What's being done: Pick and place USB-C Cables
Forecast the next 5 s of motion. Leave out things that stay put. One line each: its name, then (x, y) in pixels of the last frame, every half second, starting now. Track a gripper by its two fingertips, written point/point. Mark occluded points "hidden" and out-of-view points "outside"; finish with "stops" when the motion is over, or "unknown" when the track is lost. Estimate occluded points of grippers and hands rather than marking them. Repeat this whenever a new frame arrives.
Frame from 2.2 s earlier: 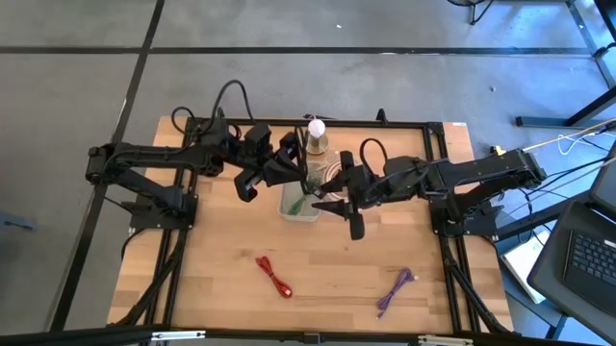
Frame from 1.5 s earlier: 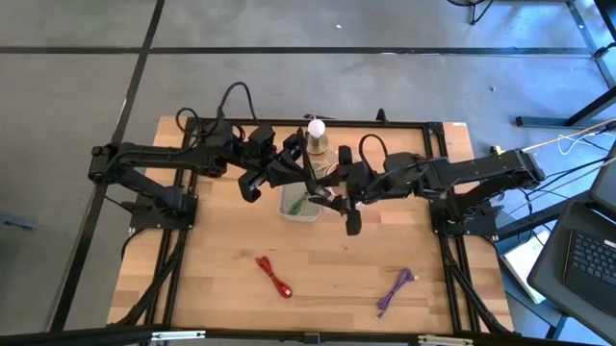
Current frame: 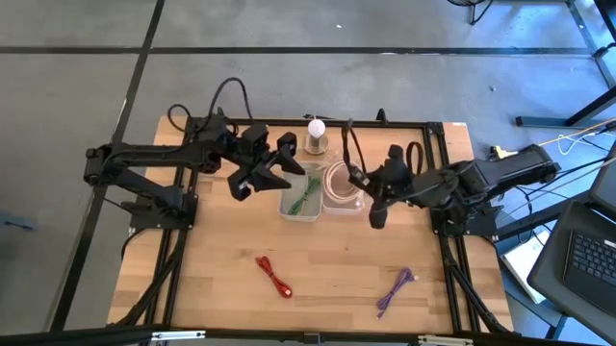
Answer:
black coiled cable: (355, 154) (357, 157) (358, 166) (353, 174) (346, 169) (344, 167) (343, 169) (340, 171) (340, 171) (342, 174) (343, 177)
robot's right gripper: (349, 179)/(349, 178) (350, 181)/(351, 180) (353, 191)/(353, 190) (348, 197)/(349, 196) (341, 191)/(341, 191) (340, 187)/(340, 186) (338, 189)/(338, 189) (336, 192)/(336, 192) (336, 192)/(336, 191) (340, 191)/(341, 191) (334, 197)/(334, 197)

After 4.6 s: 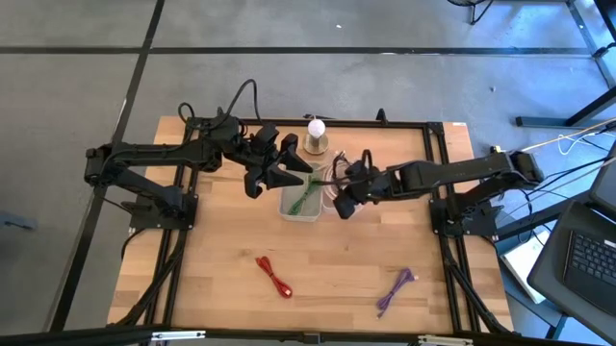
robot's right gripper: (338, 193)/(339, 193) (334, 198)/(334, 197) (331, 199)/(333, 196) (325, 193)/(332, 186) (347, 189)/(355, 181) (370, 223)/(380, 217) (375, 259)/(382, 255) (390, 287)/(397, 285) (385, 321)/(392, 319) (381, 318)/(388, 316) (383, 315)/(390, 314)

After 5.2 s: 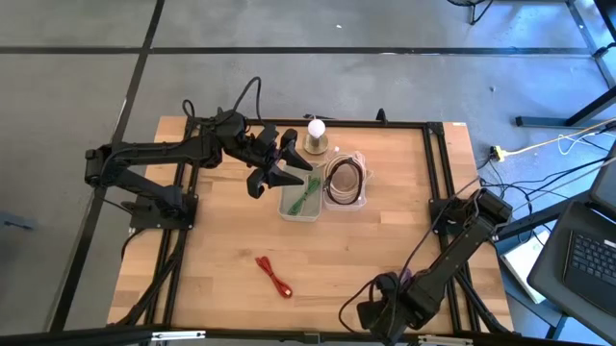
robot's left gripper: (312, 170)/(303, 182) (312, 169)/(304, 181) (316, 171)/(309, 183) (317, 170)/(310, 182) (317, 170)/(310, 182) (317, 170)/(310, 182) (317, 171)/(310, 183) (317, 169)/(311, 181) (318, 171)/(312, 183) (319, 187)/(312, 198) (321, 181)/(315, 193)
robot's right gripper: (383, 315)/(390, 314) (381, 313)/(388, 312) (379, 310)/(386, 308) (385, 317)/(390, 316) (382, 313)/(385, 313) (382, 312)/(384, 312) (381, 312)/(384, 311) (387, 317)/(390, 317) (394, 301)/(395, 291) (404, 292)/(397, 278) (401, 304)/(394, 291)

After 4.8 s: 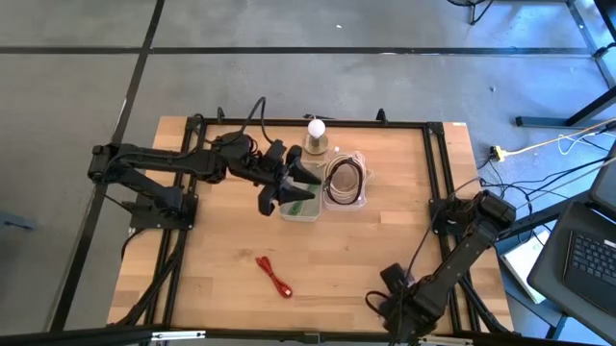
purple bundled cable: (396, 291) (396, 291) hidden (371, 260) (327, 189) (328, 186) (328, 183) (326, 180) (316, 176) (311, 175) (305, 173)
robot's left gripper: (321, 184)/(314, 196) (321, 181)/(315, 193) (321, 180)/(316, 192) (322, 174)/(317, 187) (317, 176)/(307, 190) (314, 181)/(303, 194) (313, 171)/(305, 182) stops
robot's right gripper: (405, 304)/(398, 291) (395, 303)/(389, 289) (390, 289)/(389, 288) (367, 255)/(368, 254) (330, 191)/(331, 190) (302, 177)/(302, 176) (327, 175)/(327, 174) (318, 172)/(319, 171) (310, 171)/(311, 170) (306, 168)/(307, 167) (300, 168)/(301, 167)

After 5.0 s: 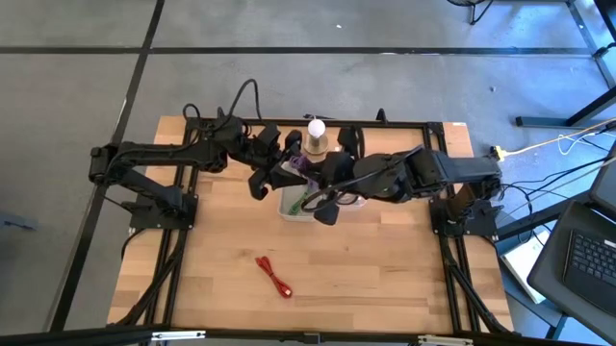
purple bundled cable: (305, 173) (307, 175) (309, 176) (310, 178) (308, 183) (306, 189) (305, 192) stops
robot's left gripper: (316, 169)/(307, 181) (311, 180)/(311, 181) (313, 181)/(312, 182) (315, 177)/(315, 177) (307, 190)/(308, 190) (301, 198)/(302, 198) (303, 201)/(303, 201) (304, 202)/(308, 204) (304, 192)/(312, 197) (302, 213)/(301, 222) (279, 253)/(269, 265)
robot's right gripper: (300, 168)/(301, 167) (298, 170)/(299, 169) (341, 167)/(352, 148) (360, 179)/(368, 164) (365, 190)/(370, 176) (366, 195)/(371, 180) stops

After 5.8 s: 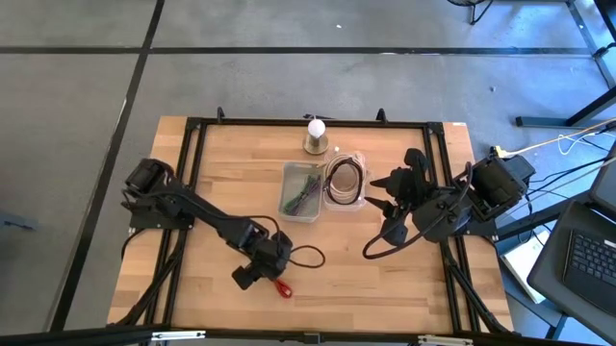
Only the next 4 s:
red bundled cable: (274, 277) (274, 277) (278, 271) (290, 255) (323, 184) (305, 168) (303, 185) (304, 193) (304, 196)
robot's left gripper: (275, 266)/(265, 275) (275, 267)/(266, 276) (272, 267)/(271, 268) (281, 251)/(281, 252) (319, 190)/(320, 191) (302, 173)/(303, 173) (300, 189)/(301, 190) (301, 197)/(302, 197) (301, 199)/(302, 200)

